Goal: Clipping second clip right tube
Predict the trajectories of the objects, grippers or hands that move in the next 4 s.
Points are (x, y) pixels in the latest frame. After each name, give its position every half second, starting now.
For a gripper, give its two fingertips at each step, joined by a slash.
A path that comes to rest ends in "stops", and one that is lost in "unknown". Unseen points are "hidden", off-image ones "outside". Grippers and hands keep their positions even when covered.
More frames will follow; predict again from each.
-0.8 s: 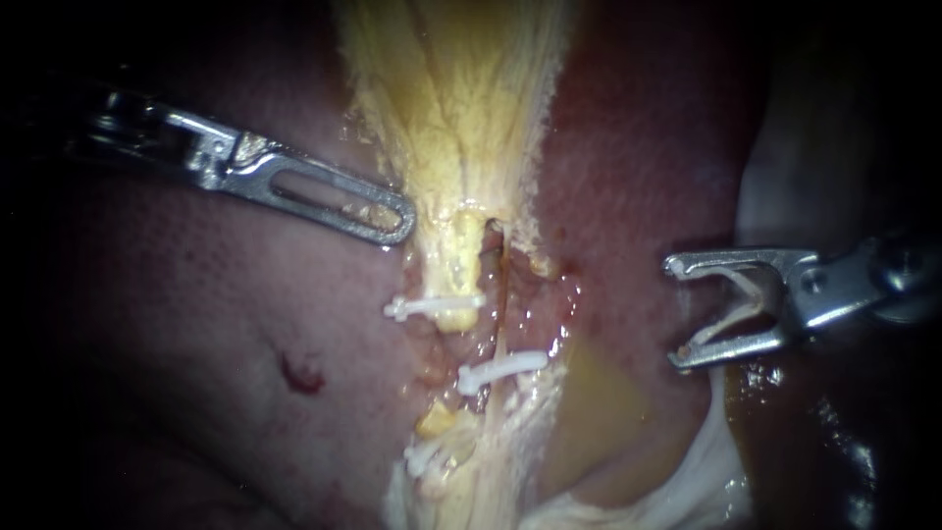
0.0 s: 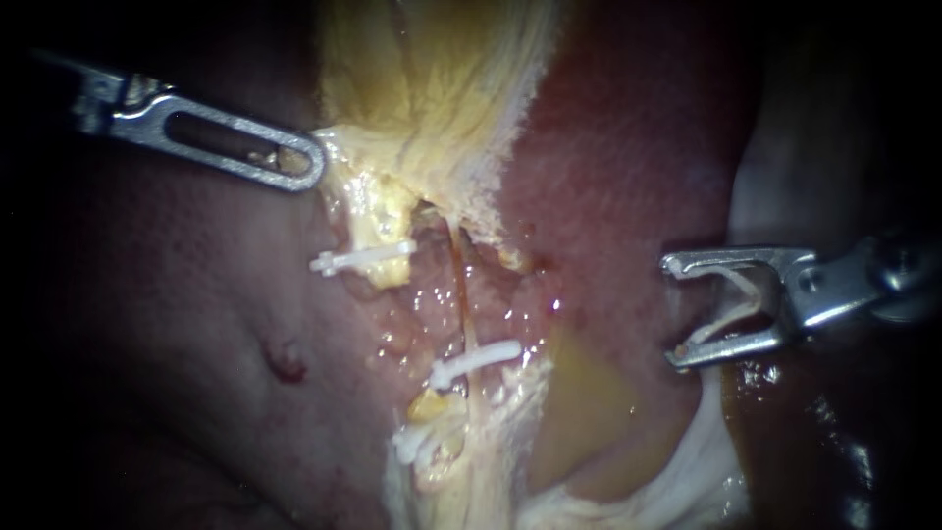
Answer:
white surgical clip: (715, 309) (658, 328) (582, 336) (536, 329) (510, 334) (492, 354) (479, 379) (472, 401) (476, 397)
left gripper: (324, 162)/(319, 168) (325, 165)/(321, 171) (331, 169)/(327, 174) (334, 170)/(329, 176) stops
right gripper: (664, 264)/(668, 359) (605, 290)/(612, 386) (535, 304)/(537, 386) (493, 298)/(492, 375) (476, 305)/(463, 382) (453, 326)/(448, 404) (429, 352)/(439, 431) (415, 375)/(435, 456) (422, 387)/(433, 434)

